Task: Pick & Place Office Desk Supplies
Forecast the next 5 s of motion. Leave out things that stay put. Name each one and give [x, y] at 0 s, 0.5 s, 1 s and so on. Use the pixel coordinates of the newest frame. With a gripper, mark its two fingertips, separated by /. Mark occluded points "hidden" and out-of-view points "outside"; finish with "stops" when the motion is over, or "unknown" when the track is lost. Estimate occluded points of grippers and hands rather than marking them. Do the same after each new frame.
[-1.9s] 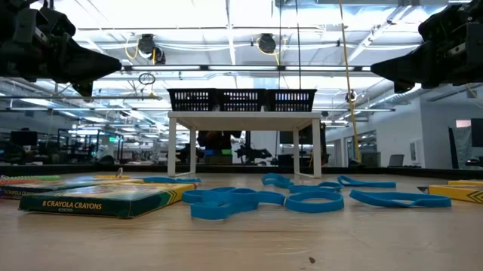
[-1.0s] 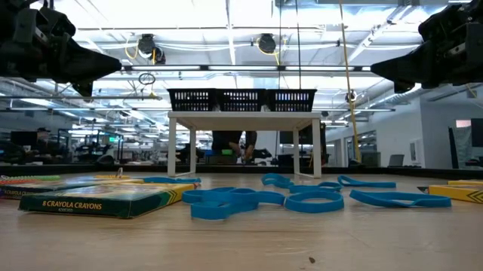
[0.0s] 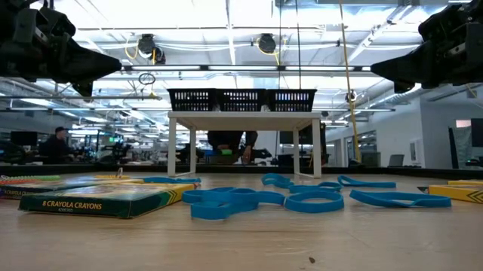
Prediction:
robot's right gripper: [373, 76]/[373, 76] [373, 76]/[373, 76] [372, 57]/[372, 57] [373, 49]/[373, 49] outside outside outside/[356, 32] [466, 131]/[476, 139] outside outside outside

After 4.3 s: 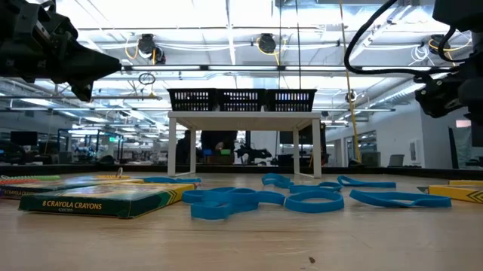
yellow and green crayon box: [480, 184] hidden hidden hidden [476, 185] [453, 184] [441, 184] [443, 184] [445, 184] [444, 184] [439, 176]
robot's right gripper: outside outside outside outside outside [430, 163]/[441, 159] [469, 169]/[449, 167] [406, 163]/[406, 160] [400, 187]/[391, 176] [407, 184]/[405, 181] [399, 175]/[399, 175]

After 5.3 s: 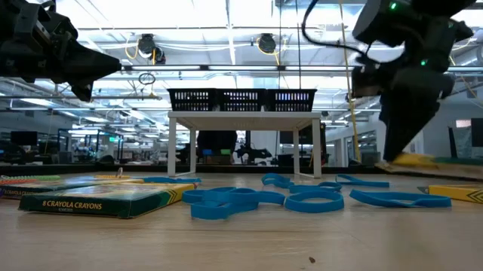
yellow and green crayon box: [434, 166] [384, 122] [334, 79] [309, 64] [284, 50] [272, 51] [279, 76] [285, 93] [288, 98] [288, 99] [289, 102]
robot's right gripper: [384, 147]/[384, 147] [345, 100]/[345, 100] [307, 46]/[307, 46] [289, 10]/[289, 10] [274, 7]/[274, 7] [267, 46]/[267, 46] [275, 73]/[275, 73] [276, 77]/[276, 77] stops

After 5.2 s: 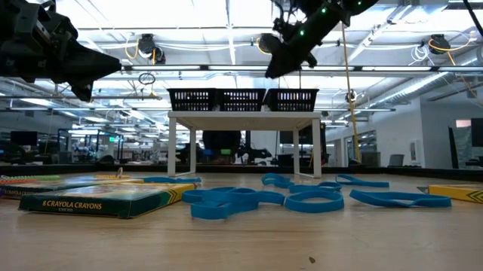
yellow and green crayon box: [469, 193] [469, 193] [469, 193] [469, 193] [469, 193] [469, 193] [469, 193] [470, 192] [475, 191] [453, 164] [372, 110]
blue rubber band: [400, 199] [400, 199] [400, 199] [400, 199] [400, 199] [400, 199] [400, 199] [400, 199] [400, 199] [400, 199] [358, 187]
robot's right gripper: [269, 69]/[274, 70] [261, 27]/[263, 37] [335, 44]/[328, 66] [418, 129]/[409, 143] [447, 161]/[428, 176] [476, 160]/[448, 177] outside/[457, 178] [470, 170]/[461, 174] outside [439, 137]/[439, 137] [397, 63]/[397, 63]

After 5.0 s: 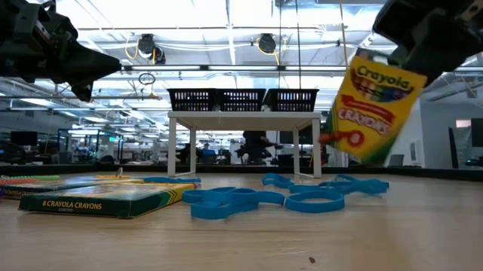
yellow and green crayon box: [372, 110] [326, 87] [302, 50] [293, 41] [283, 45] [286, 57] [292, 72] [296, 77] [298, 83] [296, 88] [294, 94]
robot's right gripper: [397, 63]/[397, 63] [347, 48]/[347, 48] [325, 15]/[325, 15] [317, 14]/[317, 14] [303, 27]/[303, 27] [307, 51]/[307, 51] [310, 54]/[310, 54] [316, 58]/[316, 58] [314, 64]/[314, 64] [310, 62]/[309, 62] [303, 61]/[303, 61]

